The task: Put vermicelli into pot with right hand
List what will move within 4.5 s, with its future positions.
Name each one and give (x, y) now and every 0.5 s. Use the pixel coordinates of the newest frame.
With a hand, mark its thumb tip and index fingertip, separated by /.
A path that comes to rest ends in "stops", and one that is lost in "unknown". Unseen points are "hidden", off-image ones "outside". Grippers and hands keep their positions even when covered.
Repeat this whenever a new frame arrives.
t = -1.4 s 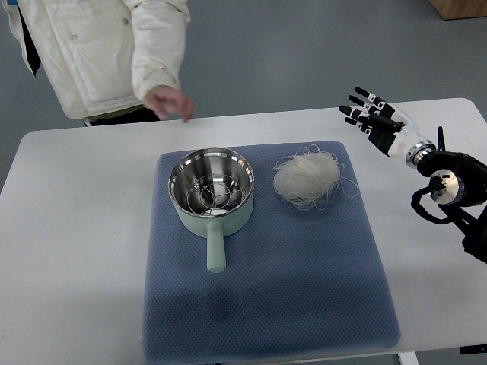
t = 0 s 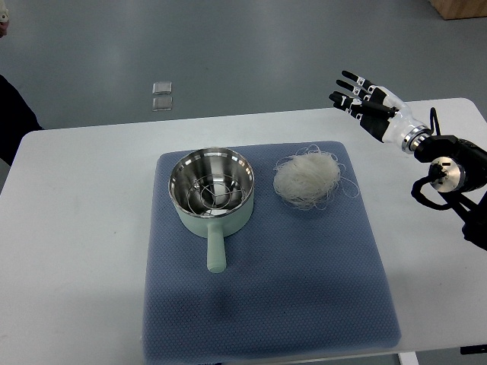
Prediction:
white vermicelli bundle: (307, 177) (307, 177) (307, 177) (308, 180) (297, 147) (256, 138) (198, 162) (194, 174) (199, 179) (199, 179)
black and white robot hand (right): (331, 97)/(343, 73) (325, 135)/(318, 105) (320, 174)/(293, 136) (319, 193)/(291, 158) (307, 155)/(292, 122) (267, 145)/(252, 106) (213, 170)/(192, 126) (220, 134)/(203, 82) (268, 79)/(269, 31) (315, 71)/(327, 43)

